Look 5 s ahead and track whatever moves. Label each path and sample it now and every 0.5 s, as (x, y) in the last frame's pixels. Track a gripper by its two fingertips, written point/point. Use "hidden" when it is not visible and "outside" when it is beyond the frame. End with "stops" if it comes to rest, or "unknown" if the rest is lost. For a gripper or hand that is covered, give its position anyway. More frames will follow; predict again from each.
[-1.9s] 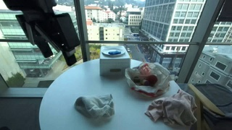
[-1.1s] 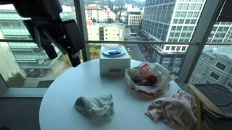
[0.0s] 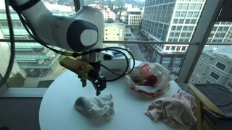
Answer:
grey towel: (96, 106) (96, 106) (96, 106) (95, 107) (96, 107) (95, 103) (95, 101) stops
gripper: (98, 94)/(84, 87) (108, 107)/(96, 98) (110, 116)/(98, 106) (106, 117)/(100, 112) (103, 110)/(102, 109) (101, 88)/(100, 88) (89, 82)/(88, 81) (94, 80)/(93, 80) (100, 78)/(100, 78) (102, 79)/(101, 79) (101, 75)/(98, 76)

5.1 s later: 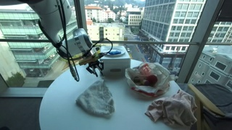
gripper: (102, 75)/(98, 76) (109, 77)/(98, 79) (102, 82)/(89, 81) (101, 91)/(88, 88) (108, 102)/(95, 97) (111, 111)/(97, 104) (110, 113)/(96, 107) (112, 115)/(98, 109) (110, 114)/(101, 110) (107, 114)/(106, 114) (97, 109)/(96, 108)

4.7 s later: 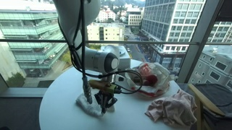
grey towel: (96, 99) (95, 97) (93, 95) (90, 94) (88, 92) stops
gripper: (104, 113)/(104, 113) (89, 99)/(88, 99) (73, 85)/(72, 85) (65, 82)/(64, 82) (61, 77)/(61, 77) (63, 75)/(61, 75) (76, 71)/(66, 72) (90, 73)/(79, 73) (93, 77)/(83, 76) (97, 77)/(88, 75) (97, 81)/(89, 79)

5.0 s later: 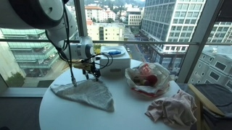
grey towel: (87, 94) (87, 93) (87, 93) (87, 93) (87, 93) (87, 93) (87, 93) (87, 94) (86, 96) (85, 100) (83, 105)
gripper: (97, 81)/(89, 79) (95, 82)/(90, 81) (96, 82)/(90, 80) (97, 79)/(89, 78) (96, 81)/(91, 80) (93, 81)/(93, 81) (95, 81)/(94, 81) (98, 92)/(97, 92) (84, 104)/(84, 103) (83, 117)/(82, 117) (77, 124)/(76, 123)

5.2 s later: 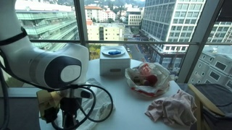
gripper: outside (79, 124)/(76, 120) (88, 115)/(79, 104) (94, 107)/(82, 97) (100, 100)/(88, 93) (100, 101)/(90, 94) (105, 101)/(95, 94) (108, 103)/(99, 96) (110, 102)/(101, 95) (112, 102)/(103, 95) (110, 101)/(105, 97)

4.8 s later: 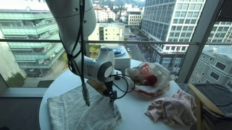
grey towel: (84, 110) (89, 109) (94, 108) (101, 106) (107, 104) stops
gripper: (111, 102)/(104, 96) (109, 100)/(107, 98) (116, 97)/(115, 97) (122, 91)/(121, 90) (128, 89)/(127, 88) (132, 90)/(126, 87) (124, 90)/(114, 86) (102, 93)/(89, 89) (90, 95)/(75, 94) (92, 91)/(77, 91) (95, 91)/(81, 91)

